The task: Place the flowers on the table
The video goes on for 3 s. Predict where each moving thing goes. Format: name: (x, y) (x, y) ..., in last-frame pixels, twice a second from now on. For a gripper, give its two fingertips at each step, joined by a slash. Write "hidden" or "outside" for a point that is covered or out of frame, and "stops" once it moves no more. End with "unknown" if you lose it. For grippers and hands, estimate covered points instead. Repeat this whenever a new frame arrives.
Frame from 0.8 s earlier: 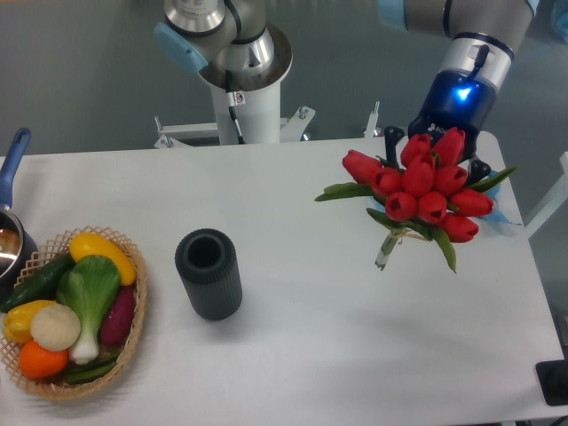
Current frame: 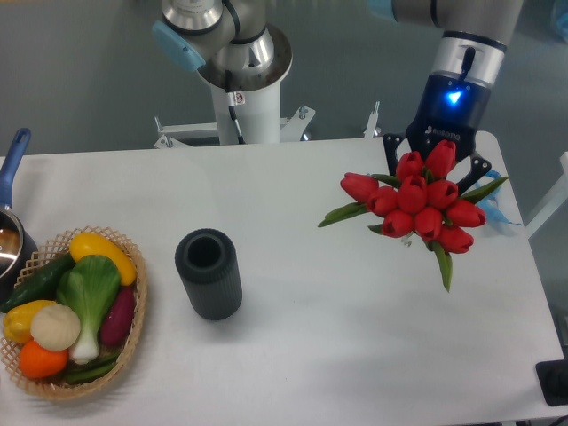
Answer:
red tulip bouquet: (419, 204) (393, 235) (366, 269) (367, 305) (371, 323) (372, 330) (372, 330)
gripper: (424, 224)/(402, 216) (432, 209)/(413, 206) (393, 252)/(378, 246) (391, 291)/(378, 283) (403, 310)/(374, 292) (427, 289)/(379, 266) (461, 219)/(407, 195)

